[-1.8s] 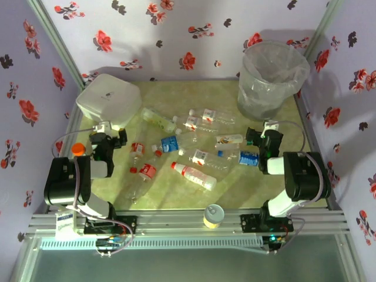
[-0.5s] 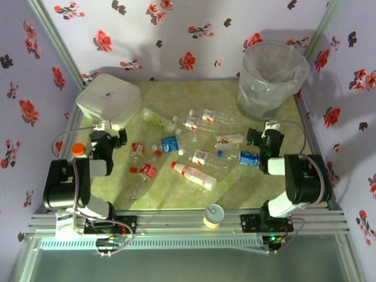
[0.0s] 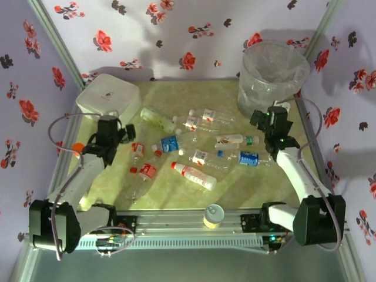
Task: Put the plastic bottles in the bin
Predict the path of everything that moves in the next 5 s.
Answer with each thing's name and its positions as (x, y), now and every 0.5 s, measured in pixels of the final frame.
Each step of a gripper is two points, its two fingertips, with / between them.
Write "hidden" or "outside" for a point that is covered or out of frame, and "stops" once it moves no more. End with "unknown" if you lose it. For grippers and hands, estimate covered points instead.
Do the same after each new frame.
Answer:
clear bottle with orange-red label: (138, 146) (138, 146) (139, 132) (171, 122) (190, 118) (193, 116) (238, 75) (273, 50) (264, 81) (260, 93) (260, 94)
robot's left gripper: (109, 131)/(129, 127) (129, 158)/(144, 155) (131, 145)/(140, 144) (170, 135)/(178, 137) (182, 131)/(189, 132) (185, 129)/(192, 130) (173, 126)/(189, 128) (151, 141)/(171, 143) (141, 154)/(161, 157) (138, 162)/(159, 164) (135, 169)/(156, 171)
robot's right gripper: (260, 114)/(281, 121) (250, 126)/(271, 133) (236, 117)/(255, 123) (193, 101)/(206, 106) (192, 99)/(205, 104) (196, 101)/(203, 104) (219, 77)/(226, 79) (281, 31)/(293, 33) (265, 54)/(274, 55) (267, 69)/(283, 72) (268, 62)/(288, 67)

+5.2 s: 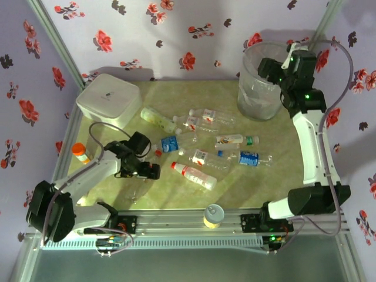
cola bottle with red label: (145, 177) (147, 179) (151, 154) (165, 131) (175, 119) (156, 133) (117, 139) (116, 139) (118, 141) (123, 145) (125, 147)
white bottle with red cap: (195, 176) (195, 176) (195, 176) (195, 176) (195, 176) (192, 190) (176, 196) (169, 202) (172, 198) (177, 187) (200, 135)
robot's left gripper: (135, 174)/(155, 176) (139, 183)/(154, 184) (143, 160)/(156, 162) (158, 136)/(170, 137) (167, 123)/(178, 125) (165, 125)/(178, 128) (112, 151)/(133, 143) (117, 159)/(136, 149) (110, 161)/(125, 145) (98, 157)/(113, 141) (107, 151)/(122, 137)
robot's right gripper: (266, 63)/(286, 69) (252, 89)/(270, 96) (228, 94)/(245, 98) (186, 101)/(198, 105) (180, 101)/(190, 108) (179, 96)/(185, 101) (194, 102)/(204, 107) (197, 114)/(208, 116) (166, 183)/(177, 173) (166, 187)/(176, 179) (171, 131)/(180, 127)

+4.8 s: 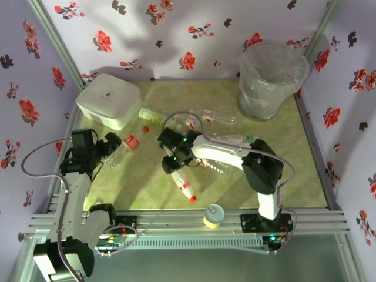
cola bottle with red label: (126, 147) (125, 146) (120, 143) (119, 141) (118, 140) (122, 143) (128, 144) (128, 140) (143, 131) (172, 121) (190, 117)
white bottle with red cap: (180, 177) (231, 72) (277, 51) (269, 73) (262, 91) stops
robot's left gripper: (100, 155)/(116, 140) (113, 148)/(128, 136) (119, 146)/(135, 136) (107, 137)/(125, 127) (104, 140)/(123, 132) (110, 144)/(130, 140) (118, 153)/(138, 150) (120, 163)/(133, 160) (136, 143)/(149, 141) (170, 137)/(182, 138) (177, 139)/(188, 142)
robot's right gripper: (169, 169)/(177, 164) (223, 63)/(237, 62) (280, 36)/(292, 40) (278, 53)/(291, 58) (278, 58)/(296, 65) (270, 64)/(287, 71) (246, 102)/(261, 110) (242, 111)/(256, 118) (219, 105)/(232, 110) (199, 96)/(211, 104) (191, 98)/(200, 103)

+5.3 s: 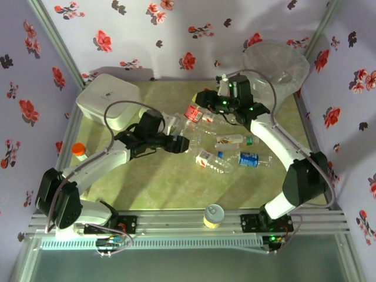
cola bottle with red label: (190, 118) (243, 78) (277, 67) (266, 79) (265, 84) (263, 85) stops
blue-label bottle with white cap: (179, 139) (179, 139) (179, 139) (179, 139) (179, 139) (179, 139) (181, 138) (183, 137) (186, 136) (183, 139) (183, 138)
robot's left gripper: (175, 139)/(189, 143) (163, 136)/(181, 140) (155, 144)/(173, 140) (152, 151)/(168, 142) (154, 152)/(167, 139) (154, 153)/(166, 140) (158, 152)/(169, 138) (167, 140)/(175, 129) (169, 135)/(174, 128) (158, 128)/(167, 119) (137, 141)/(146, 131)
robot's right gripper: (195, 99)/(200, 102) (268, 46)/(277, 49) (291, 44)/(301, 48) (275, 63)/(283, 67) (273, 73)/(282, 78) (270, 69)/(286, 77) (277, 58)/(296, 67) (263, 91)/(279, 100) (250, 101)/(266, 108) (202, 123)/(216, 118) (194, 157)/(207, 144)

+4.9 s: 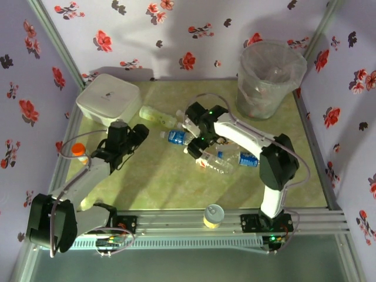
clear bottle with white-red label: (210, 161) (210, 161) (209, 160) (222, 129) (259, 58) (260, 61) (258, 80) (257, 83) stops
robot's left gripper: (137, 140)/(146, 130) (136, 143)/(145, 133) (136, 145)/(145, 134) (135, 146)/(145, 135) (136, 146)/(145, 136) (134, 148)/(143, 137) (135, 150)/(144, 139) (138, 152)/(147, 141) (142, 147)/(151, 136) stops
robot's right gripper: (196, 154)/(209, 141) (191, 159)/(201, 148) (190, 159)/(198, 150) (189, 122)/(198, 115) (262, 30)/(276, 31) (263, 43)/(273, 48) (260, 54)/(275, 63) (255, 55)/(274, 59) (229, 142)/(243, 132) (228, 161)/(238, 148) (225, 167)/(235, 152)

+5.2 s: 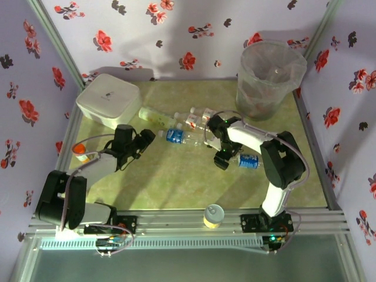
blue-label bottle with blue cap: (246, 160) (246, 160) (246, 161) (247, 156) (256, 113) (266, 61) (263, 63) (259, 80) (260, 89) stops
robot's right gripper: (224, 166)/(233, 152) (224, 151)/(232, 141) (228, 166)/(237, 151) (228, 159)/(233, 149) (234, 88)/(245, 82) (270, 28)/(283, 29) (264, 51)/(273, 56) (256, 56)/(271, 65) (261, 53)/(283, 60) (277, 59)/(292, 62) (274, 76)/(280, 77)

